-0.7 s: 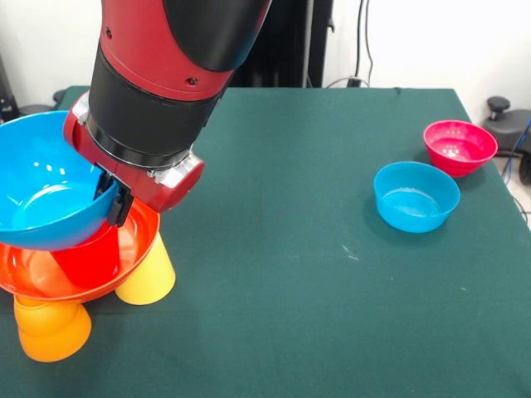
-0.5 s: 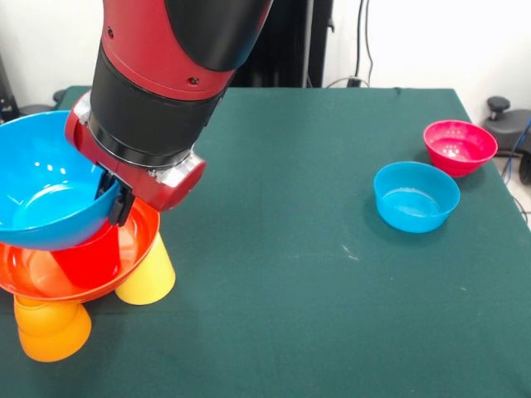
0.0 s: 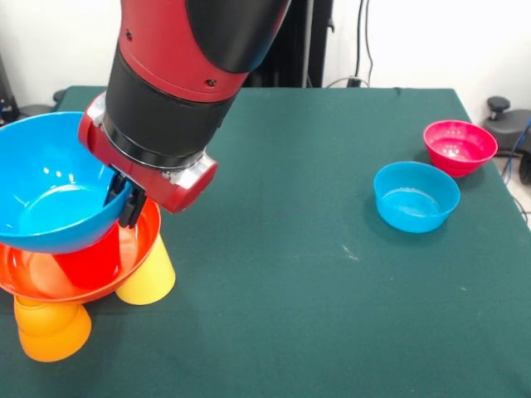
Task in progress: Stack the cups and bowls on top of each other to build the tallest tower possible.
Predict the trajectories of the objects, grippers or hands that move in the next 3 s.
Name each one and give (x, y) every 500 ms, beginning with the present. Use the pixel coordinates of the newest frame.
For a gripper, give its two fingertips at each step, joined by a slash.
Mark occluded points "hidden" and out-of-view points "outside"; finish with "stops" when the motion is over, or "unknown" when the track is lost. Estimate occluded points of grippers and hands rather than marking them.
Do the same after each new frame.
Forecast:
gripper: (120, 222)/(120, 222) (127, 225)/(127, 225) (125, 221)/(125, 221) (124, 220)/(120, 217) (142, 233)/(108, 207) stops

